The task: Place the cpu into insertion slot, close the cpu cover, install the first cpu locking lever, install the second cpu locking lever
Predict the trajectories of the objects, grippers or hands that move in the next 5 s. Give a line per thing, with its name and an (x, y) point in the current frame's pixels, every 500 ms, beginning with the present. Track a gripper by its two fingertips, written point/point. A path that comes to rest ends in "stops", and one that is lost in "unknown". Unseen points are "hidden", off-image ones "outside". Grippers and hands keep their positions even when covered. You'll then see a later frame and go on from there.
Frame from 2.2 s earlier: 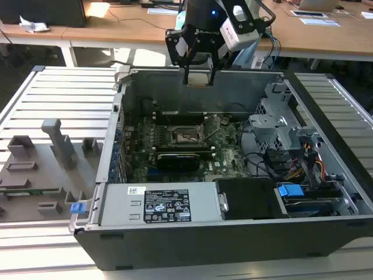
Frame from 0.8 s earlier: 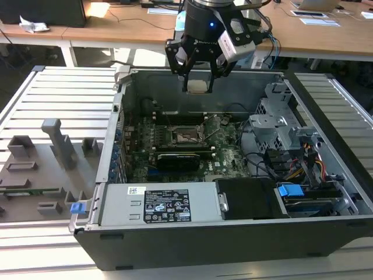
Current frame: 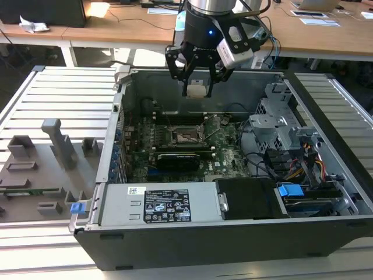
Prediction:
silver CPU chip: (196, 92) (196, 94) (196, 95) (196, 98) (196, 99) (195, 100) (195, 102) (195, 103) stops
gripper: (207, 96)/(186, 95) (206, 98)/(186, 97) (206, 100)/(186, 99) (206, 102)/(185, 101) (205, 104)/(185, 103) (205, 105)/(185, 104) (205, 106)/(185, 105) (204, 108)/(185, 107) (203, 107)/(184, 106) (202, 109)/(183, 108) (202, 110)/(183, 110)

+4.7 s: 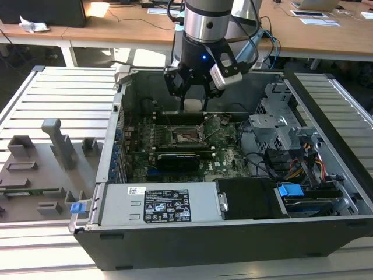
silver CPU chip: (193, 105) (193, 106) (193, 108) (193, 109) (193, 111) (192, 113) (192, 115) stops
gripper: (202, 109)/(183, 109) (202, 110)/(183, 110) (202, 111)/(184, 111) (202, 113)/(184, 112) (202, 115)/(183, 115) (201, 117)/(183, 116) (201, 118)/(183, 118) stops

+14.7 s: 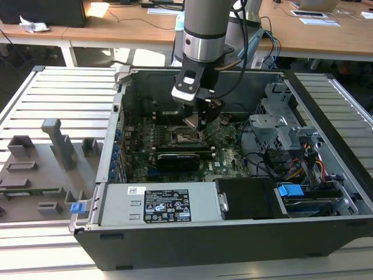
gripper: (201, 129)/(189, 119) (200, 129)/(189, 119) (200, 130)/(189, 119) (200, 131)/(190, 120) (200, 131)/(190, 121) (200, 132)/(190, 121) (199, 133)/(191, 122) (199, 134)/(191, 123) stops

